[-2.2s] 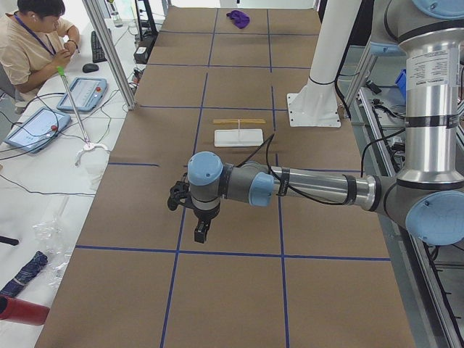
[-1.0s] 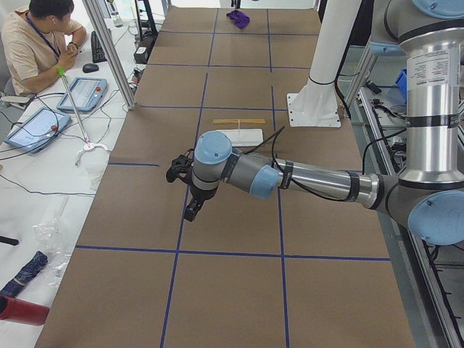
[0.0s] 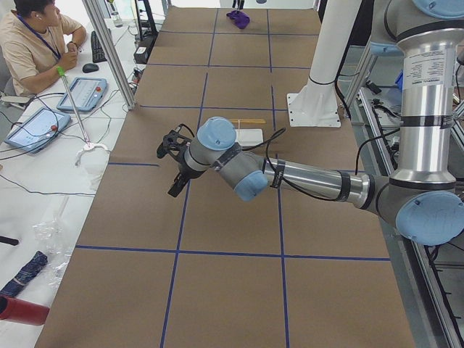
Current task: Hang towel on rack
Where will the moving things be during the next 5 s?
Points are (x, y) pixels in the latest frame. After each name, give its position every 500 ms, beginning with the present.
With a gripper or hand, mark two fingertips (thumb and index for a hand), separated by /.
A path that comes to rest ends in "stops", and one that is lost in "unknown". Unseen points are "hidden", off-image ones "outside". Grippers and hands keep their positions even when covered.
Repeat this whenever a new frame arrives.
purple towel: (239, 19) (239, 19) (239, 19) (239, 19) (238, 19) (238, 18) (231, 18) (222, 17) hidden hidden hidden
robot's left gripper: (172, 192)/(186, 171) (172, 189)/(185, 168) (171, 187)/(185, 167) (171, 187)/(185, 166) (171, 187)/(185, 166) (172, 188)/(186, 167) (171, 185)/(185, 165) (171, 163)/(185, 146) (177, 127)/(184, 109) (196, 89)/(191, 75) (203, 80)/(196, 70)
robot's right gripper: (236, 16)/(232, 10) (242, 19)/(237, 13) (244, 19)/(239, 12) (243, 19)/(239, 13) (242, 18)/(239, 15) (235, 15)/(235, 15) (227, 4)/(227, 4) outside (221, 8)/(221, 8) (216, 24)/(216, 24) (219, 43)/(219, 43)

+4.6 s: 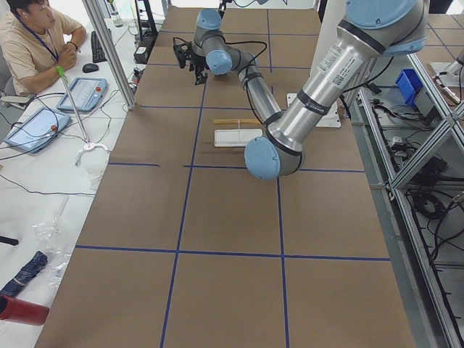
purple towel: hidden hidden (229, 74) (230, 75) (231, 76) (231, 77) (232, 76) (231, 81) (231, 89) (229, 97) (225, 112)
human hand on the left: (70, 49)/(74, 50) (70, 49)/(74, 49) (70, 48)/(74, 49) (70, 48)/(74, 49) (70, 48)/(74, 49) (70, 48)/(74, 49) (70, 48)/(74, 49) (70, 48)/(74, 49) (70, 48)/(74, 49) (67, 47)/(71, 47) (48, 37)/(48, 35)
robot's left gripper: (196, 86)/(191, 73) (204, 80)/(198, 70) (216, 82)/(209, 72) (224, 80)/(218, 71) (225, 78)/(219, 68) (226, 79)/(220, 69) (225, 75)/(223, 73) (224, 74)/(224, 74) (224, 76)/(224, 76) (223, 90)/(223, 90) (217, 118)/(217, 118)
robot's right gripper: (215, 28)/(215, 28) (221, 44)/(221, 44) (228, 47)/(228, 47) (232, 49)/(232, 49) (233, 49)/(233, 49) (234, 49)/(234, 49) (234, 49)/(234, 49) (234, 50)/(234, 50) (238, 47)/(232, 46) (225, 48)/(218, 44) (219, 34)/(211, 26)

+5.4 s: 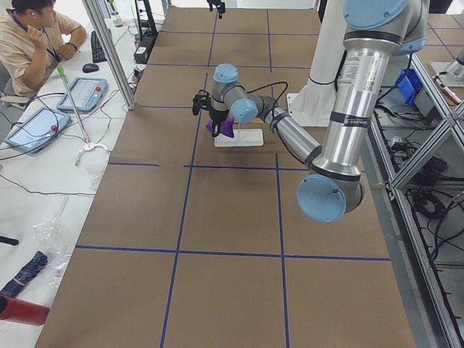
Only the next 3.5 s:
human hand on the left: (33, 28)/(29, 25) (31, 24)/(30, 20) (33, 25)/(35, 21) (44, 37)/(48, 35) (62, 52)/(67, 55) stops
robot's left gripper: (214, 135)/(214, 135) (213, 140)/(215, 134) (194, 153)/(203, 139) (172, 211)/(186, 191) (196, 255)/(206, 229) (210, 252)/(217, 225) stops
robot's right gripper: (219, 22)/(211, 15) (223, 16)/(216, 9) (227, 8)/(222, 0) (231, 4)/outside stops

